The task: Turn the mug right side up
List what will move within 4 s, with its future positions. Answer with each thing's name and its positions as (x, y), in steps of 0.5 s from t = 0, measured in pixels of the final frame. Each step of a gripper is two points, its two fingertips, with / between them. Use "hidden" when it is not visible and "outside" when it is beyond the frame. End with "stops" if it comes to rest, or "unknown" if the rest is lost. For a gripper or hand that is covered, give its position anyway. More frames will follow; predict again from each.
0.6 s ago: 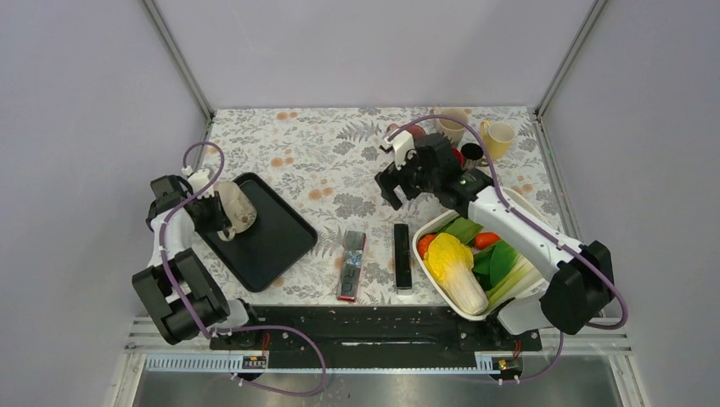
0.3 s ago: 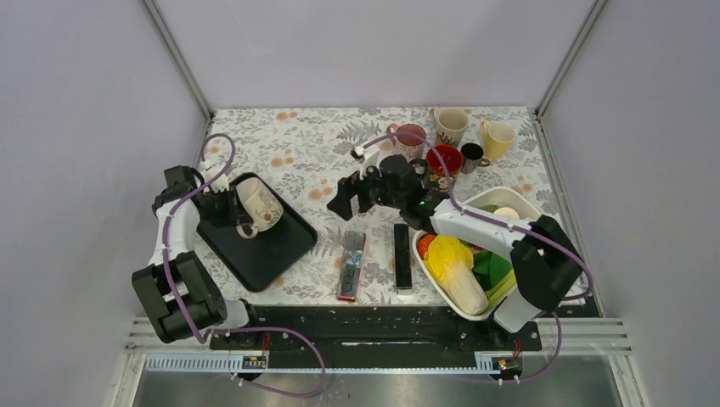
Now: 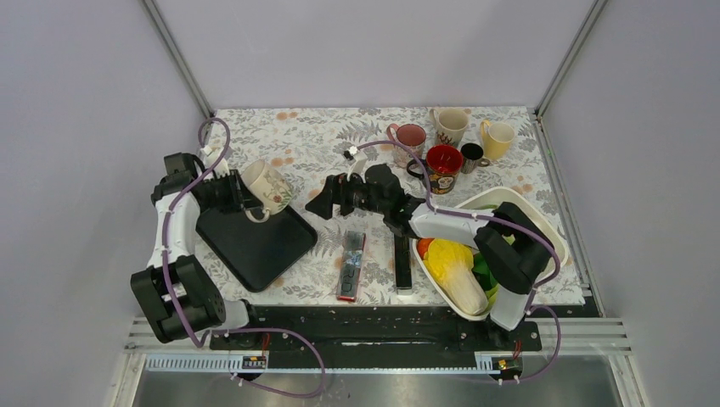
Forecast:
cream floral mug with green inside: (267, 188) (286, 172) (319, 162) (361, 166) (383, 184) stops
robot's left gripper: (260, 204)/(263, 203) (284, 186)/(287, 185) (268, 186)/(285, 185) (234, 193)/(263, 197) (231, 199)/(260, 205) (228, 195)/(258, 202) (239, 192)/(270, 199) (252, 197)/(282, 201) (247, 197)/(277, 196)
robot's right gripper: (306, 205)/(325, 198) (288, 182)/(299, 179) (310, 168)/(312, 167) (352, 167)/(354, 165) (370, 195)/(372, 193) (373, 202)/(391, 181) (456, 174)/(489, 169) (488, 203)/(520, 212) (492, 200)/(524, 212)

